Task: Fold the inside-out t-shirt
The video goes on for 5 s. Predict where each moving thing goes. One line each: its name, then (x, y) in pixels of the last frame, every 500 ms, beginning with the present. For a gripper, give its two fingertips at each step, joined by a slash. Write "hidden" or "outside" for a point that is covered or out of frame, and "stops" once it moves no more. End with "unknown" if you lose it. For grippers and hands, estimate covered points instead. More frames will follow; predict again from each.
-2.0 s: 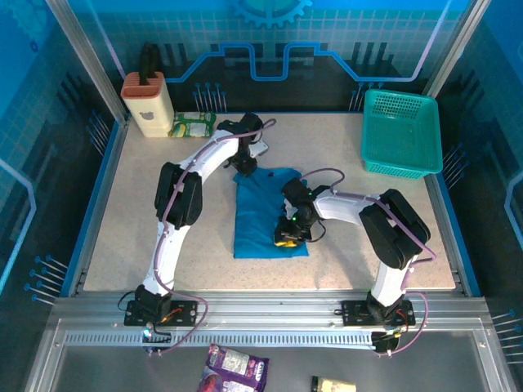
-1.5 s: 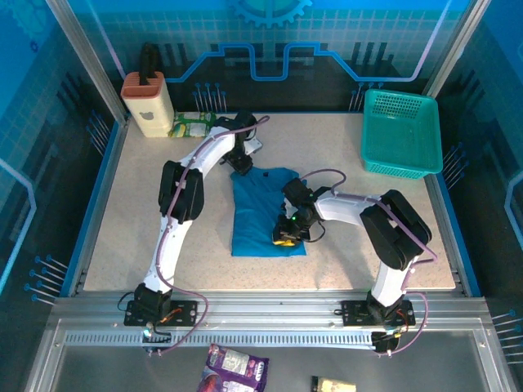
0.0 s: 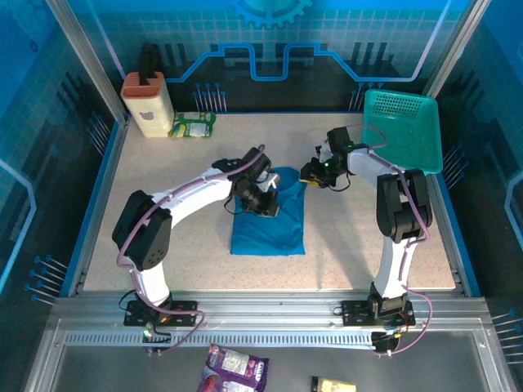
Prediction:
blue t-shirt: (268, 212) (268, 212) (268, 212) (268, 211) (269, 210) (269, 210) (272, 218) (278, 224) (279, 225) (279, 225) (281, 220)
robot's left gripper: (273, 214)/(274, 214) (290, 231)/(296, 231) (289, 230)/(297, 232) (287, 233)/(288, 233) (290, 222)/(300, 225) (293, 225)/(293, 225) (292, 233)/(292, 233) (300, 250)/(302, 250) (288, 221)/(296, 220) (260, 219)/(267, 217) (258, 224)/(265, 223)
robot's right gripper: (301, 180)/(307, 183) (297, 179)/(301, 181) (297, 177)/(298, 178) (299, 170)/(299, 170) (300, 169)/(300, 169) (300, 169)/(300, 169) (304, 174)/(305, 174) (319, 192)/(320, 192) (320, 184)/(329, 188) (311, 202)/(322, 207) (310, 204)/(315, 206)

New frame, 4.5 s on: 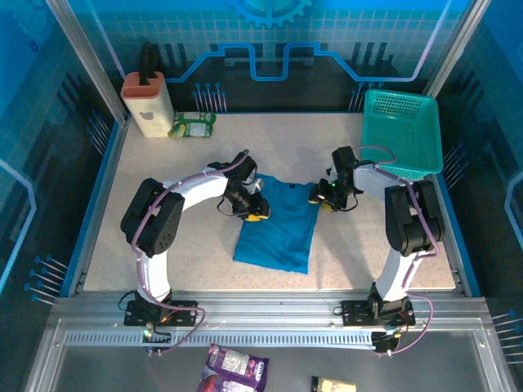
blue t-shirt: (279, 225) (281, 220) (284, 215) (286, 210) stops
robot's left gripper: (260, 219)/(267, 217) (258, 224)/(265, 223) (255, 224)/(263, 222) (237, 195)/(249, 192) (241, 192)/(252, 189) (245, 190)/(252, 189) (257, 188)/(258, 188) (255, 188)/(264, 190) (253, 186)/(264, 185) (248, 184)/(260, 182) (244, 184)/(257, 181)
robot's right gripper: (311, 202)/(322, 207) (310, 204)/(315, 206) (308, 193)/(309, 193) (303, 180)/(303, 180) stops

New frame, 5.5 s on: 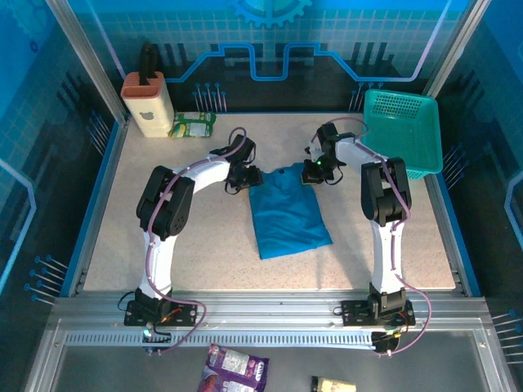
blue t-shirt: (288, 211) (288, 211) (287, 190) (287, 169) (280, 141) (278, 150) (279, 186) (277, 194) (275, 199) stops
robot's left gripper: (248, 185)/(258, 183) (252, 185)/(256, 184) (254, 179)/(255, 179) (255, 139)/(255, 138) (247, 85)/(247, 85) (248, 149)/(249, 149) (254, 182)/(255, 182) (249, 183)/(249, 183) (245, 189)/(245, 189) (241, 196)/(246, 195) (252, 186)/(255, 185)
robot's right gripper: (304, 184)/(305, 184) (304, 184)/(305, 184) (309, 182)/(310, 182) (315, 143)/(315, 143) (313, 93)/(314, 93) (310, 155)/(310, 155) (307, 191)/(308, 191) (305, 187)/(305, 187) (302, 191)/(303, 191) (302, 197)/(306, 197) (299, 190)/(305, 192)

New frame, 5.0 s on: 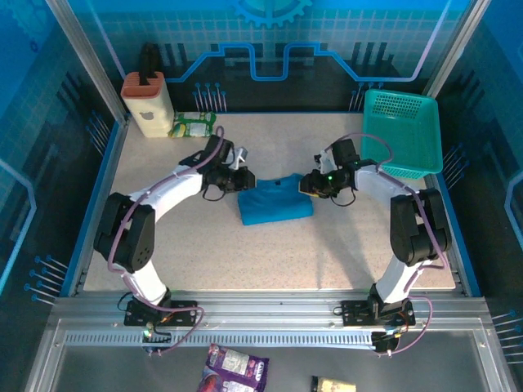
blue t-shirt: (275, 200) (276, 201) (276, 201) (276, 201) (278, 201) (238, 194) (192, 178) (165, 165) (159, 161) stops
robot's left gripper: (252, 185)/(255, 185) (260, 214)/(260, 214) (237, 202)/(246, 198) (238, 207)/(245, 204) (247, 205)/(249, 204) (209, 196)/(209, 196) (163, 176)/(163, 176) (137, 160)/(138, 160) (124, 156)/(133, 157) (115, 134)/(146, 131) (157, 185)/(184, 179)
robot's right gripper: (299, 190)/(305, 192) (299, 208)/(301, 210) (300, 200)/(304, 202) (303, 201)/(307, 204) (303, 202)/(307, 204) (309, 200)/(313, 202) (320, 196)/(323, 199) (320, 197)/(323, 199) (321, 195)/(325, 198) (329, 184)/(351, 190) (346, 184)/(373, 188)

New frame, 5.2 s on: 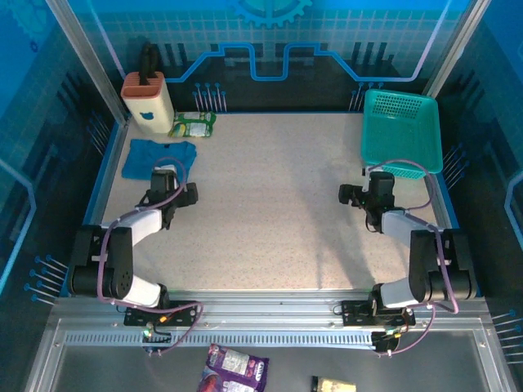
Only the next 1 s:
robot's left gripper: (162, 193)/(189, 189) (171, 185)/(198, 184) (172, 181)/(199, 181)
robot's right gripper: (346, 189)/(373, 192) (344, 183)/(371, 182) (341, 185)/(368, 182)

